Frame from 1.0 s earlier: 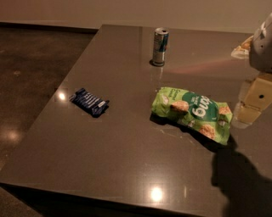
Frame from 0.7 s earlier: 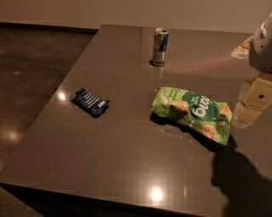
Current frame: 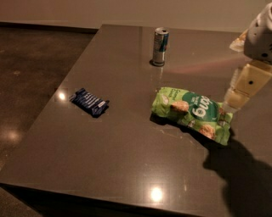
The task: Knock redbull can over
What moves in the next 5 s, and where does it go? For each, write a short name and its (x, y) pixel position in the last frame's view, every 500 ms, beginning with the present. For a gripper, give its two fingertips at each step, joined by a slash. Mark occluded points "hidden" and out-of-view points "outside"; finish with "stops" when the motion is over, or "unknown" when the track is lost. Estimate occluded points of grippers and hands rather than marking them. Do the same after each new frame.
robot gripper: (227, 109)/(231, 47) (210, 93)/(224, 41) (196, 82)/(218, 38) (183, 72)/(210, 36) (175, 65)/(202, 34) (168, 60)/(194, 32) (158, 56)/(183, 31) (151, 54)/(174, 31) (147, 53)/(169, 31) (149, 49)/(163, 34) (150, 46)/(158, 37)

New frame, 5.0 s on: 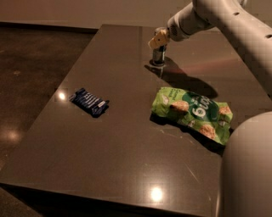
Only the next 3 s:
silver and blue Red Bull can: (160, 47) (161, 46) (162, 43) (159, 44) (155, 48) (151, 53) (148, 58)
robot gripper: (150, 46)/(158, 37) (153, 44)/(160, 36) (155, 41)/(161, 33) (152, 44)/(157, 36) (148, 50)/(153, 40) (146, 55)/(150, 46) (143, 61)/(147, 51)

